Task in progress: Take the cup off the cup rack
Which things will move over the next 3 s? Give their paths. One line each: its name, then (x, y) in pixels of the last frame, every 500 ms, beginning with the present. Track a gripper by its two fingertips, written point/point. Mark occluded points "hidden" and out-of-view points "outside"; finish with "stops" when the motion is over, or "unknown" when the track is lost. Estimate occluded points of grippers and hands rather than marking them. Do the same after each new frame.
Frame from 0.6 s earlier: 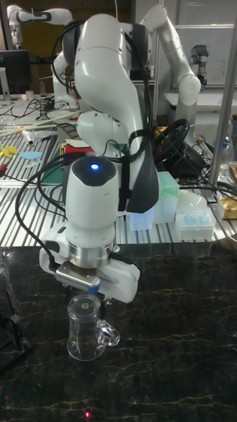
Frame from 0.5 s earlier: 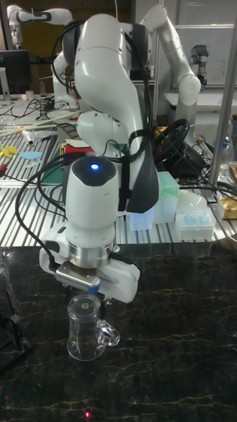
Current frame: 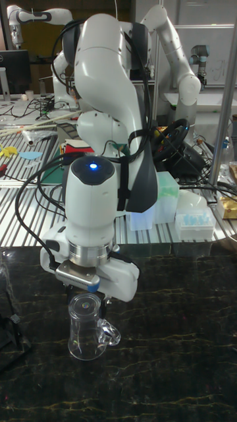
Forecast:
robot gripper: (69, 304)/(102, 318) (68, 303)/(104, 319) (66, 302)/(105, 319) (68, 299)/(108, 316) (70, 295)/(111, 312) (71, 279)/(113, 293) (71, 259)/(115, 268)

